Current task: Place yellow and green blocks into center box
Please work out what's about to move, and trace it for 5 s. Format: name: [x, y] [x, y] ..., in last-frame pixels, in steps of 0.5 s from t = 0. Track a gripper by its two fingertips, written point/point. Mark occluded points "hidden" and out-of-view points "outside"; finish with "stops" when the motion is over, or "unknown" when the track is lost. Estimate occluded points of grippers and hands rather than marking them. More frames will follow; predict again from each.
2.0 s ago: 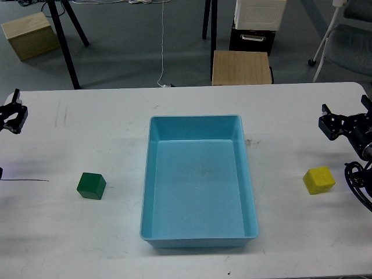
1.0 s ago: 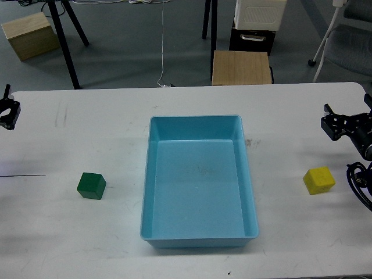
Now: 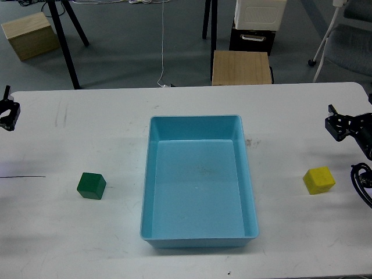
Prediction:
robot's left gripper: outside/[9, 89] outside/[9, 89] outside/[11, 88] outside/[12, 89] outside/[14, 89] outside/[12, 91] outside/[14, 91] outside/[15, 93] outside/[17, 93] outside/[20, 97] outside/[20, 100]
robot's right gripper: [370, 97]/[333, 107] outside outside [355, 96]/outside [323, 154]/[345, 131] [316, 170]/[334, 145] [338, 179]/[357, 155] [326, 183]/[345, 161] [318, 182]/[337, 162] [319, 185]/[338, 165] [313, 184]/[333, 165]

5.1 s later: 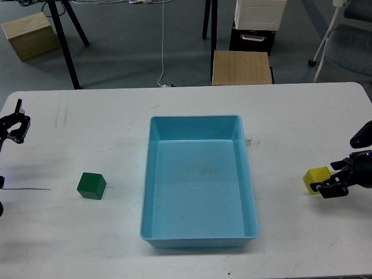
yellow block: [319, 180] [319, 180] [319, 180] [317, 179] [314, 175] [289, 150] [244, 113] [207, 139] [193, 157] [188, 174] [187, 178]
robot's right gripper: [313, 185]/[332, 166] [313, 190]/[332, 172] [311, 187]/[328, 169] [313, 184]/[323, 174] [313, 182]/[319, 176] [308, 159]/[314, 153] [248, 113]/[254, 109] [208, 142]/[213, 136] [191, 166]/[197, 159] [188, 179]/[193, 172] [184, 188]/[199, 168]

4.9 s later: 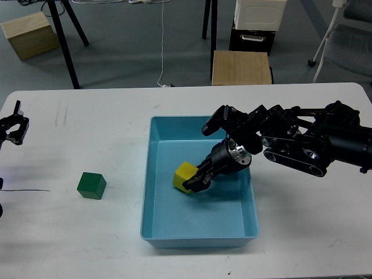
robot's left gripper: outside/[20, 104] outside/[20, 103] outside/[20, 101] outside/[20, 103] outside/[21, 105] outside/[21, 106] outside/[13, 112] outside outside [44, 143]/[22, 148] [41, 102]/[23, 110]
robot's right gripper: [185, 186]/[196, 170] [184, 182]/[200, 163] [186, 77]/[208, 77] outside/[285, 22] outside outside/[364, 77] outside/[352, 74] outside/[338, 82] outside/[334, 84] outside/[336, 81] outside/[335, 81]

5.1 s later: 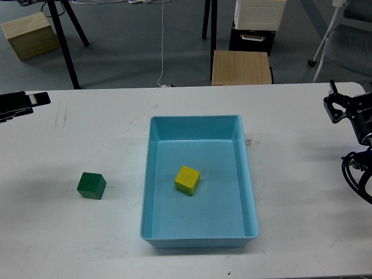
robot's left gripper: [43, 96]/[26, 106] [46, 104]/[34, 117] [74, 180]/[54, 172] [71, 185]/[46, 175] [77, 180]/[52, 172] [76, 198]/[50, 187] [69, 184]/[44, 169] [68, 192]/[43, 173] [90, 185]/[68, 164] [98, 188]/[78, 163] [102, 187]/[82, 162]
robot's right gripper: outside/[335, 82] outside/[332, 84] [371, 72]/[331, 85] outside/[331, 80] outside/[340, 77] outside/[339, 77] outside/[338, 78] outside/[337, 79] outside/[338, 79] outside/[343, 80] outside/[345, 82]

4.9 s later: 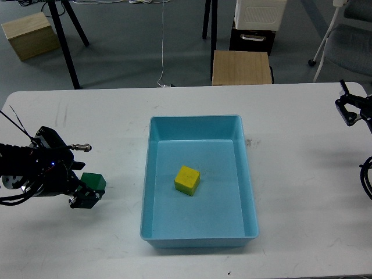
green block: [91, 185] [91, 185] [93, 187] [95, 188] [94, 187] [93, 185] [90, 176] [107, 157] [154, 136] [183, 137] [192, 164]
robot's left gripper: [101, 187]/[82, 162] [101, 191]/[82, 166] [102, 194]/[84, 169] [102, 191]/[88, 171] [101, 187]/[90, 172] [99, 182]/[91, 172] [96, 175]/[88, 165] [93, 140]/[85, 130] [149, 113]/[142, 99] [185, 139]/[180, 124] [196, 163]/[192, 149]
robot's right gripper: outside/[345, 81] outside/[345, 83] outside/[345, 83] outside/[345, 83] outside/[345, 82] outside/[345, 82] outside/[344, 83] outside/[342, 84] outside/[341, 84] outside/[339, 86] outside/[337, 89]

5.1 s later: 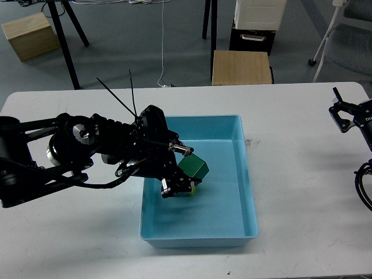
green block: [193, 168] [190, 166] [183, 167] [182, 169] stops
robot's left gripper: [199, 167]/[195, 153] [196, 165]/[191, 152] [189, 166]/[184, 153] [189, 169]/[184, 155] [190, 178]/[178, 147] [206, 136]/[189, 104] outside [33, 16]/[44, 49] [10, 68]/[44, 90] [30, 98]/[65, 106] [26, 104]/[60, 106]
robot's right gripper: outside/[338, 89] outside/[339, 88] outside/[339, 88] outside/[339, 88] outside/[340, 88] outside/[338, 88] outside/[338, 87] outside/[349, 85] outside/[341, 85] [334, 98]/[302, 96] [329, 96]/[296, 96]

